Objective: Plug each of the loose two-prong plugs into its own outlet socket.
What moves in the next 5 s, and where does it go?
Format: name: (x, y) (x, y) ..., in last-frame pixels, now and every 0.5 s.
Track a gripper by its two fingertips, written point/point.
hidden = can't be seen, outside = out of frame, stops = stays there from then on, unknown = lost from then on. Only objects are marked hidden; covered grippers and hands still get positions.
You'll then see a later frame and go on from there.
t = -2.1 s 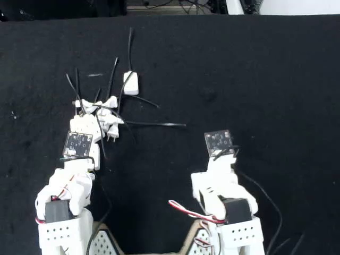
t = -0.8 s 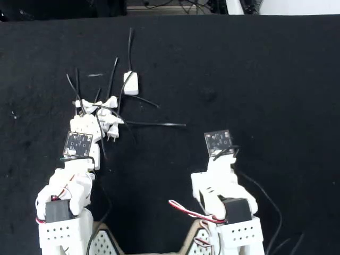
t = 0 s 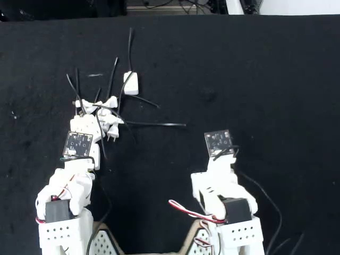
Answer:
white outlet socket with black cord: (79, 130) (79, 130) (79, 130) (79, 130) (79, 130) (79, 130) (79, 130) (79, 130) (79, 130) (79, 130) (65, 131)
white outlet socket with black cord: (93, 128) (93, 128) (93, 128) (93, 128) (93, 128) (93, 128) (93, 128) (93, 128) (93, 128) (93, 128) (76, 130)
left gripper: (80, 165)/(76, 165) (80, 165)/(76, 165) (80, 165)/(76, 165) (19, 152)/(16, 154) (29, 164)/(26, 166) outside (2, 99)/(0, 102) (45, 112)/(30, 116) (83, 123)/(62, 126) (96, 123)/(71, 127) (83, 124)/(59, 128)
right gripper: (215, 165)/(218, 164) (215, 165)/(218, 164) (215, 158)/(219, 158) (208, 152)/(211, 151) (222, 128)/(227, 127) (292, 183)/(300, 184) (303, 117)/(314, 117) (213, 94)/(223, 92) (177, 123)/(186, 120) (173, 134)/(181, 130) (172, 135)/(181, 131)

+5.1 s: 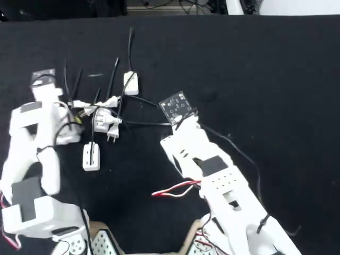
white outlet socket with black cord: (62, 132) (45, 132) (28, 132) stops
white outlet socket with black cord: (72, 130) (57, 133) (42, 135) hidden hidden hidden (42, 135) stops
white outlet socket with black cord: (91, 157) (91, 157) (91, 157) (91, 157) (91, 157) (91, 157) (93, 157) hidden hidden hidden (29, 158)
white two-prong plug with black cord: (80, 104) (80, 104) (80, 104) (80, 104) (80, 104) (80, 104) hidden hidden hidden (84, 83) hidden
white two-prong plug with black cord: (91, 109) (91, 109) (91, 109) (91, 109) (91, 109) (91, 109) hidden hidden hidden (87, 99) hidden
left gripper: (80, 125)/(55, 129) (62, 126)/(39, 131) (45, 126)/(22, 134) (90, 139)/(70, 141) (98, 141)/(79, 142) (104, 142)/(84, 143) (102, 148)/(83, 148) (87, 150)/(69, 151) (56, 148)/(39, 150) (34, 140)/(16, 145) (77, 119)/(52, 126)

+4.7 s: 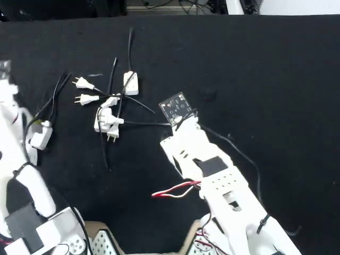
white outlet socket with black cord: (104, 120) (104, 120) (103, 120) (99, 122) (99, 126) (131, 126) hidden (163, 170) (161, 173) (160, 176) (159, 177)
white outlet socket with black cord: (131, 83) (131, 83) (131, 83) (131, 83) (131, 83) hidden hidden hidden hidden (144, 84) (144, 84)
white two-prong plug with black cord: (87, 99) hidden hidden hidden hidden hidden hidden hidden hidden (101, 97) (101, 97)
white two-prong plug with black cord: (110, 101) (110, 101) (110, 101) (108, 102) (110, 108) (149, 116) (170, 118) (187, 120) (190, 122) stops
white two-prong plug with black cord: (112, 120) (112, 120) (111, 124) (106, 129) (103, 140) (117, 156) stops
white two-prong plug with black cord: (113, 131) (113, 131) (113, 132) (110, 135) (104, 141) hidden hidden hidden hidden (105, 138) (105, 138)
left gripper: (40, 127)/(17, 137) (101, 114)/(75, 119) (122, 113)/(94, 118) (111, 118)/(88, 126) (110, 123)/(90, 126) (146, 119)/(128, 116) (162, 110)/(144, 108) (175, 110)/(149, 106) (136, 121)/(109, 119) (102, 126)/(76, 129) (94, 126)/(68, 129)
right gripper: (172, 135)/(181, 131) (172, 135)/(181, 131) (172, 135)/(181, 131) (172, 135)/(181, 131) (179, 133)/(187, 129) (206, 124)/(215, 124) (209, 125)/(218, 125) (210, 125)/(220, 125) (183, 142)/(196, 137) (160, 160)/(176, 149) (154, 171)/(172, 159)

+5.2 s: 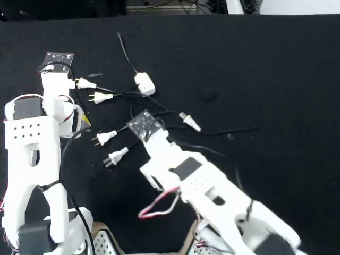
white outlet socket with black cord: (159, 177) (159, 181) hidden hidden (248, 135) (248, 135) (248, 135) (232, 135) (205, 142) (204, 142) (195, 147)
white two-prong plug with black cord: (191, 122) (191, 122) (191, 122) (191, 122) (191, 122) (170, 131) (122, 129) (113, 129) (113, 129) hidden hidden
white two-prong plug with black cord: (116, 157) (115, 158) (115, 158) (115, 158) (115, 158) hidden (89, 167) (89, 167) (89, 167) hidden (70, 158)
white two-prong plug with black cord: (105, 138) (105, 138) (105, 138) hidden (105, 138) hidden (90, 123) (90, 123) hidden hidden hidden
left gripper: (90, 125)/(65, 129) (90, 125)/(64, 128) (104, 133)/(80, 134) (157, 114)/(133, 112) (194, 113)/(170, 110) (181, 118)/(160, 115) (118, 107)/(98, 108) (95, 105)/(73, 109) (119, 126)/(99, 134) (115, 130)/(97, 133) (79, 118)/(66, 124)
right gripper: (151, 175)/(171, 163) (150, 182)/(166, 173) (189, 139)/(205, 134) (229, 129)/(245, 132) (240, 129)/(256, 135) (241, 130)/(257, 135) (241, 130)/(257, 135) (225, 131)/(241, 134) (197, 139)/(213, 139) (197, 139)/(213, 139) (188, 145)/(204, 142)

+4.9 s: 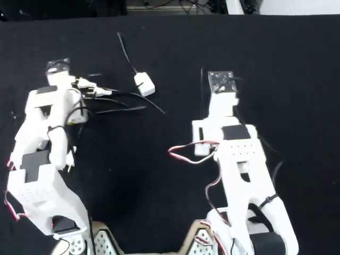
white outlet socket with black cord: (202, 143) (168, 163) (164, 166) (159, 169) (150, 176) (152, 177) (158, 174) (159, 172) (161, 167) (164, 163) (165, 162)
left gripper: (83, 118)/(70, 124) (63, 116)/(50, 125) (58, 113)/(45, 123) (78, 121)/(61, 128) (88, 126)/(72, 134) (81, 126)/(65, 134) (81, 126)/(65, 134) (81, 127)/(65, 134) (88, 129)/(71, 135) (102, 130)/(83, 136) (110, 125)/(92, 134)
right gripper: (195, 140)/(211, 139) (160, 165)/(174, 156) (158, 168)/(174, 157) (162, 169)/(175, 158) (150, 180)/(165, 166) (146, 183)/(161, 170) (152, 180)/(163, 167) (154, 178)/(164, 165) (159, 175)/(168, 161) (163, 172)/(172, 158) (165, 171)/(176, 157)

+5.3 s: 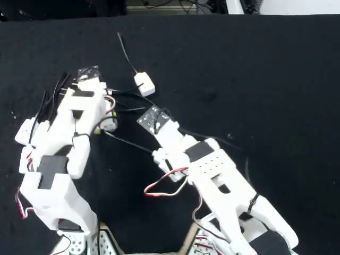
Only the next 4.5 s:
white outlet socket with black cord: (166, 161) (157, 165) (148, 169) stops
white two-prong plug with black cord: hidden hidden (66, 162) hidden hidden hidden hidden hidden hidden (104, 134)
left gripper: (115, 121)/(97, 133) (98, 113)/(79, 123) (81, 105)/(62, 113) (91, 106)/(70, 113) (90, 105)/(74, 113) (87, 98)/(76, 103) (82, 99)/(73, 102) (76, 101)/(69, 104) (86, 99)/(80, 101) (119, 91)/(112, 92)
right gripper: (166, 170)/(179, 156) (166, 170)/(179, 156) (166, 170)/(179, 156) (166, 170)/(179, 156) (166, 170)/(179, 156) (166, 170)/(179, 156) (166, 170)/(179, 156) (166, 170)/(179, 156) (173, 164)/(187, 152) (189, 148)/(205, 141)

